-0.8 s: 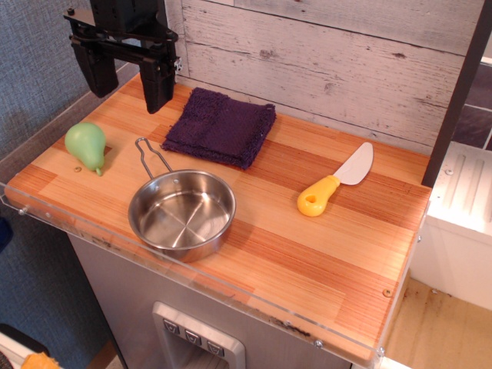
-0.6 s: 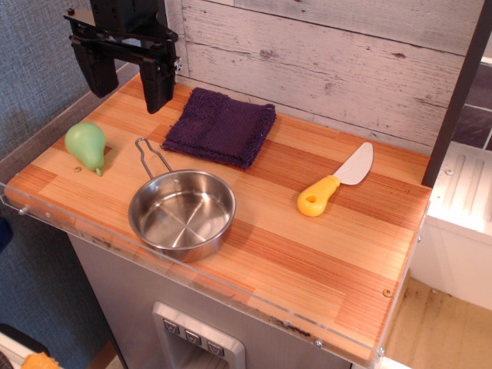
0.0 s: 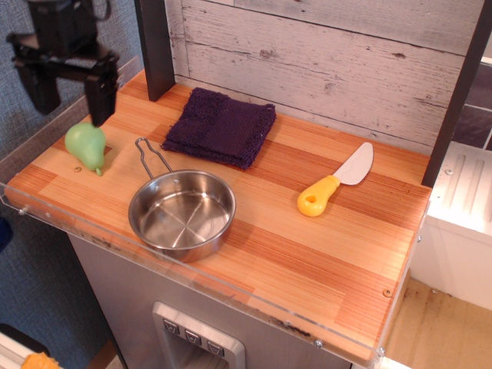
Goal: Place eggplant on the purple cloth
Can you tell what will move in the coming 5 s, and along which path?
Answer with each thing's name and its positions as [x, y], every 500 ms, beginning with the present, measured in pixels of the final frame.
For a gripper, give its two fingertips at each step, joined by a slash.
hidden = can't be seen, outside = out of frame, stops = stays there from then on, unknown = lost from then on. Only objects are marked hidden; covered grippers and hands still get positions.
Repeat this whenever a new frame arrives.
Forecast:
green toy pear: [86, 145] [86, 145] [86, 145] [86, 145] [89, 146] [93, 141] [122, 101] [169, 65] [223, 74] [211, 93] [204, 106]
black robot gripper: [47, 111]/[98, 124] [47, 120]/[98, 132] [53, 128]/[103, 139] [62, 134]/[111, 144] [62, 144]/[107, 153] [65, 144]/[107, 154] [95, 104]/[138, 113] [143, 67]/[187, 76] [195, 76]/[236, 85] [184, 94]/[224, 105] [171, 91]/[220, 102]

